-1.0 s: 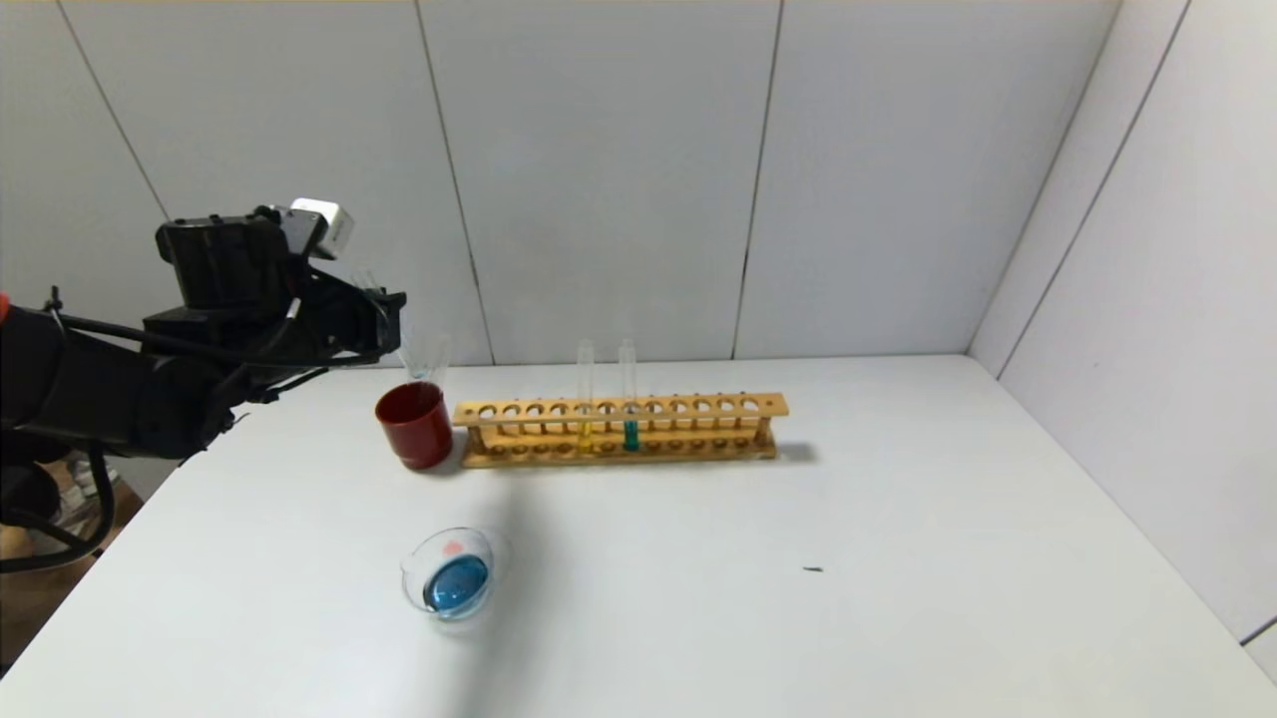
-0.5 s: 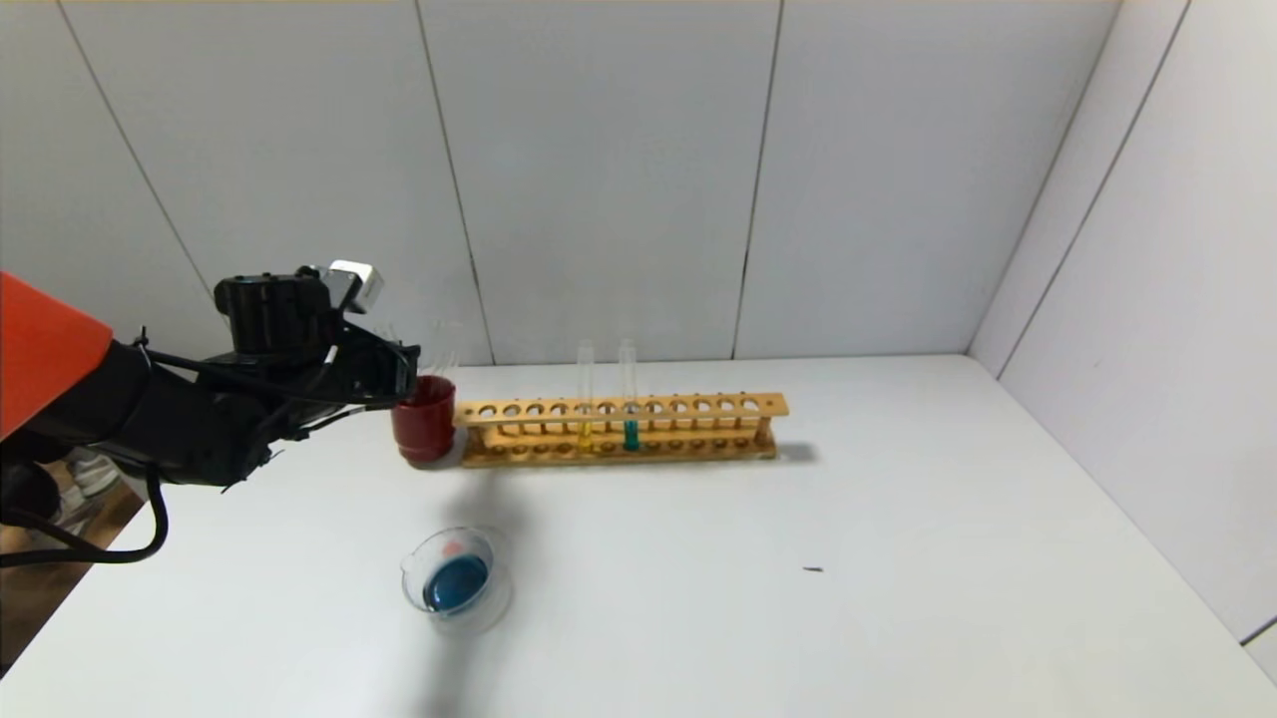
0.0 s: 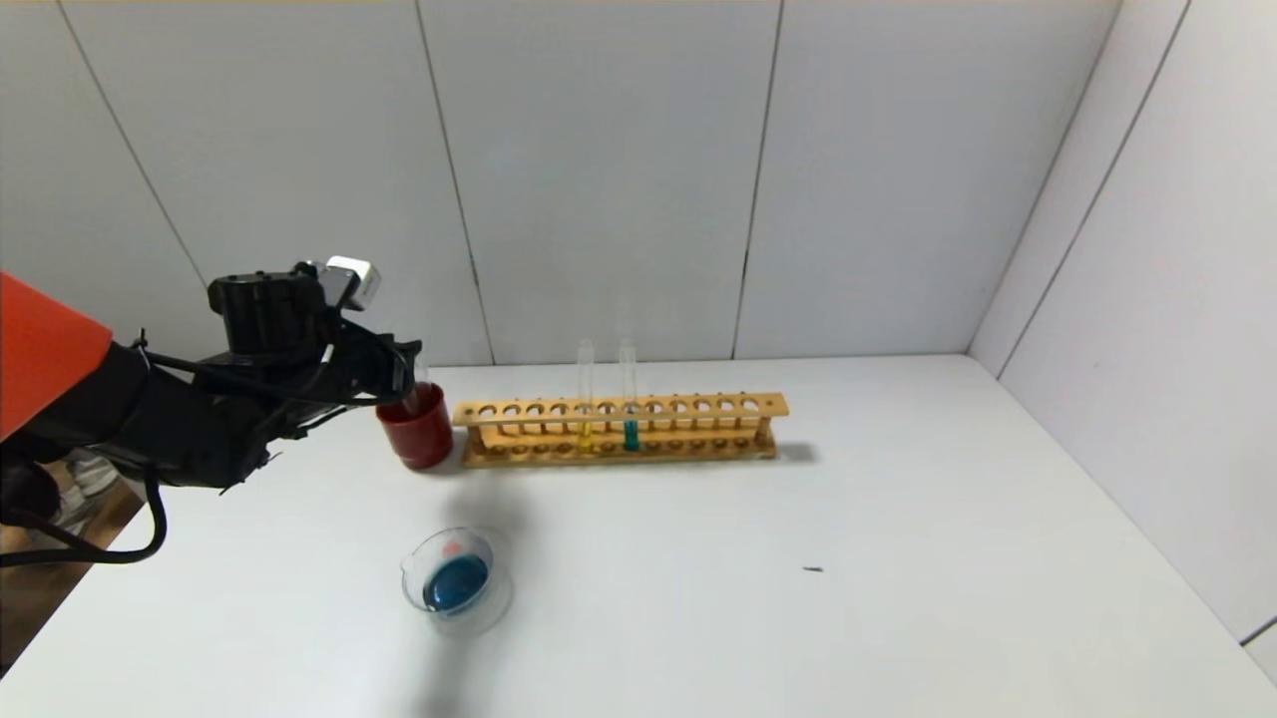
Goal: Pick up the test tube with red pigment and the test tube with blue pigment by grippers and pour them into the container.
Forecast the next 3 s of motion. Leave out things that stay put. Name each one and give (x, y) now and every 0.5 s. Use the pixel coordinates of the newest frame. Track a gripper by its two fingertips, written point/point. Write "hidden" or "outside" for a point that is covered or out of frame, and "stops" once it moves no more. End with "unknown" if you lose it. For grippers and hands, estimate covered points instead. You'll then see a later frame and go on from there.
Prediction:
robot's left gripper: (398, 344)/(418, 348) (369, 329)/(439, 343) (339, 283)/(422, 299) (160, 220)/(286, 242) outside outside outside

